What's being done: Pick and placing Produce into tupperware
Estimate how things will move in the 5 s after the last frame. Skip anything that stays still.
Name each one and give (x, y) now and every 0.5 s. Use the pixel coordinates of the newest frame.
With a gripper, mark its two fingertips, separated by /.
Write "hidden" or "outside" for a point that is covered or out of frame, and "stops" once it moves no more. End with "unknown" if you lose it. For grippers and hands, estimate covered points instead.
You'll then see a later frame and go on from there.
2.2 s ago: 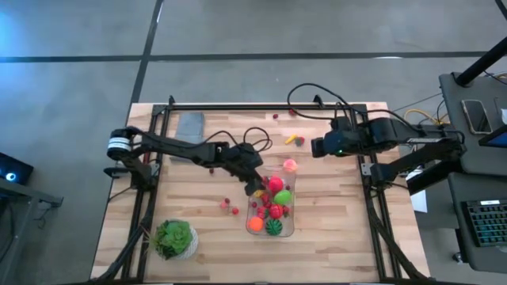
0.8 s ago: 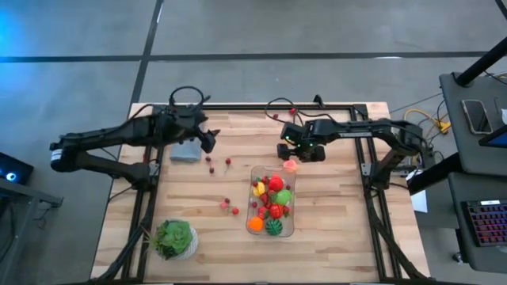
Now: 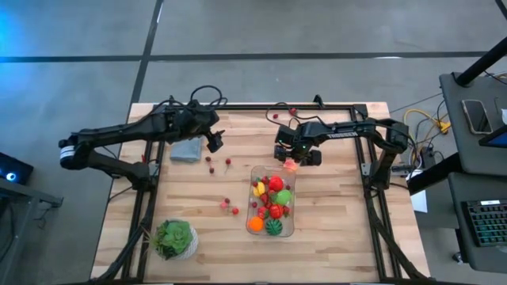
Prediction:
pink toy peach: (290, 165) (290, 165) (291, 165) (284, 155) (282, 162) (284, 182) (285, 187) stops
robot's left gripper: (215, 115)/(223, 129) (214, 113)/(222, 127) (213, 112)/(221, 126) (213, 112)/(221, 126) (213, 112)/(221, 126) (214, 113)/(221, 127) (213, 111)/(221, 125) (212, 110)/(220, 123) (211, 107)/(220, 118) stops
robot's right gripper: (284, 163)/(299, 165) (284, 165)/(297, 168) (285, 165)/(297, 167) (280, 158)/(292, 160) (266, 157)/(277, 158) (278, 182)/(290, 179) (284, 160)/(303, 160) (292, 138)/(310, 139) (298, 136)/(315, 139) (298, 139)/(311, 141) (297, 140)/(308, 142)

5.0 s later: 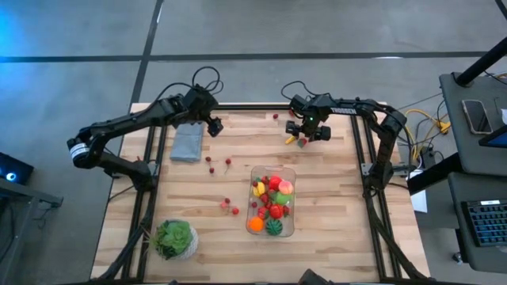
red toy strawberry: (303, 142) (305, 142) (305, 140) hidden (268, 185) (258, 198) stops
robot's left gripper: (210, 107)/(220, 118) (209, 106)/(219, 117) (209, 106)/(219, 117) (210, 106)/(219, 117) (212, 108)/(220, 120) (212, 110)/(220, 122) (222, 141)/(226, 149) (225, 154)/(227, 164) (225, 154)/(230, 162) stops
robot's right gripper: (297, 140)/(308, 142) (300, 143)/(309, 145) (300, 142)/(307, 143) (282, 146)/(289, 146) (275, 185)/(283, 180) (274, 144)/(287, 140) (291, 111)/(305, 111) (300, 114)/(314, 109) (308, 106)/(321, 100) (311, 101)/(325, 95) (312, 100)/(325, 94)

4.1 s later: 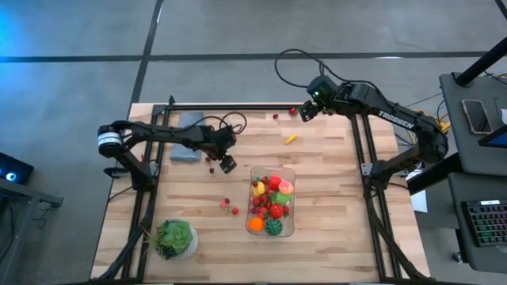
dark red toy cherry: hidden hidden hidden hidden hidden (244, 149) (257, 165) (264, 175) (265, 179) stops
robot's left gripper: (224, 155)/(230, 162) (223, 157)/(232, 161) (225, 158)/(234, 162) (227, 161)/(233, 164) (228, 161)/(232, 163) (243, 148)/(245, 151) (257, 163)/(256, 167) (264, 173)/(263, 177) (268, 159)/(271, 170) (236, 136)/(242, 144) (219, 105)/(228, 110)
robot's right gripper: (308, 105)/(322, 99) (311, 100)/(325, 95) (311, 100)/(325, 94) (310, 101)/(324, 97) (310, 101)/(323, 97) (309, 103)/(322, 100) (312, 99)/(325, 98) (309, 102)/(323, 101) (317, 118)/(331, 115) (294, 115)/(306, 113) (289, 110)/(300, 110)

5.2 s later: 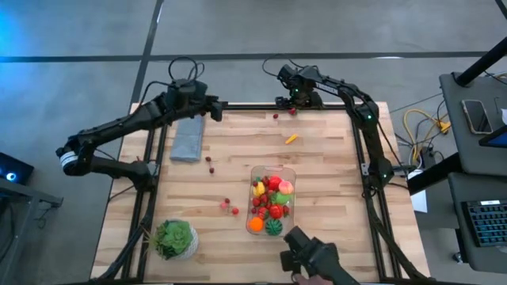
red toy strawberry: (293, 112) (293, 112) (293, 112) (294, 111) (294, 111) (294, 112) (301, 142) (323, 180) (357, 184) (357, 184) hidden
robot's left gripper: (218, 97)/(226, 101) (224, 95)/(232, 99) (225, 94)/(233, 98) (225, 93)/(233, 98) (225, 93)/(233, 98) (225, 93)/(233, 98) (225, 106)/(232, 110) (220, 134)/(226, 140) (211, 137)/(217, 142) (220, 143)/(226, 148) (227, 138)/(233, 145)
robot's right gripper: (288, 112)/(300, 110) (290, 115)/(301, 113) (290, 114)/(299, 113) (291, 116)/(299, 115) (292, 113)/(298, 112) (288, 113)/(295, 112) (292, 136)/(297, 131) (292, 181)/(299, 174) (322, 185)/(332, 178) (344, 185)/(355, 184) (349, 183)/(359, 189)

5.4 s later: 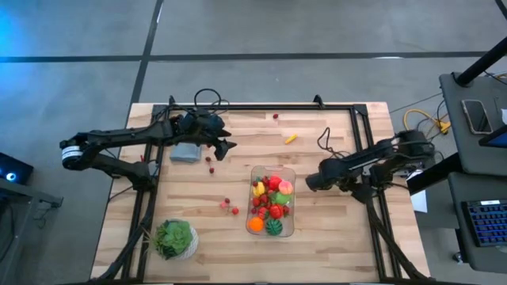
robot's left gripper: (231, 134)/(236, 143) (232, 133)/(236, 143) (232, 133)/(236, 143) (237, 129)/(241, 139) (237, 126)/(242, 135) (238, 120)/(243, 128) stops
robot's right gripper: (351, 186)/(359, 192) (346, 186)/(354, 192) (333, 175)/(342, 180) (338, 175)/(343, 166) (354, 181)/(359, 172) (353, 182)/(356, 174) (356, 186)/(359, 177) (355, 185)/(357, 176) (357, 186)/(360, 178) (355, 190)/(358, 182) (343, 182)/(350, 174)

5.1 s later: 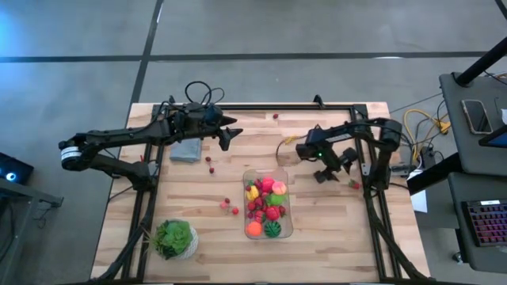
robot's right gripper: (340, 181)/(348, 175) (340, 170)/(351, 172) (352, 186)/(361, 193) (340, 194)/(350, 189) (352, 194)/(357, 185) (353, 188)/(359, 180) (352, 192)/(358, 185) (352, 191)/(360, 184) (352, 193)/(359, 186) stops

